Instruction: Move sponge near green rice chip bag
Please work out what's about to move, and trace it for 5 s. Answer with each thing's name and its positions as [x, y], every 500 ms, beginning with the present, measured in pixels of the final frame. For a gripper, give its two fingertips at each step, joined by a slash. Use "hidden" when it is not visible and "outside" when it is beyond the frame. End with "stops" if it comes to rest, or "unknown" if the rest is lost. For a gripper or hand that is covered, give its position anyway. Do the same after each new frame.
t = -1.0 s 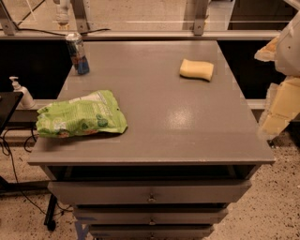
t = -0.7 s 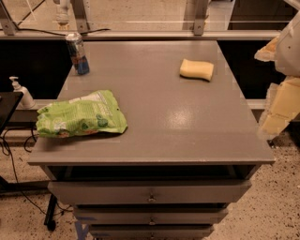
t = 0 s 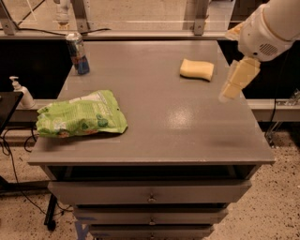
yellow sponge: [196, 70] [196, 70] [196, 70] [196, 70] [195, 70] [195, 70] [195, 69] [192, 65] [184, 73] [164, 91] [143, 110]
robot gripper with yellow fingers: [223, 99]/[226, 35] [206, 86]/[213, 30] [196, 79]/[207, 31] [195, 82]/[205, 42] [193, 84]/[202, 53] [193, 84]/[199, 61] [195, 77]/[197, 65] [193, 75]/[194, 59] [185, 83]/[186, 64] [165, 102]/[165, 82] [146, 122]/[145, 99]

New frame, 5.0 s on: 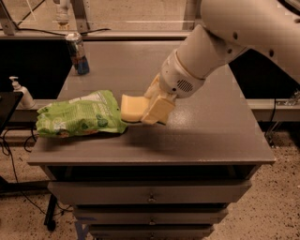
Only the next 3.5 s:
yellow sponge: [143, 110] [141, 118] [138, 126] [140, 126] [142, 131] stops
robot gripper with yellow fingers: [146, 122]/[145, 99] [144, 130]/[142, 107] [142, 138]/[139, 114] [143, 139]/[139, 109] [145, 146]/[140, 97] [170, 133]/[163, 81] [194, 121]/[185, 65] [210, 113]/[200, 55]

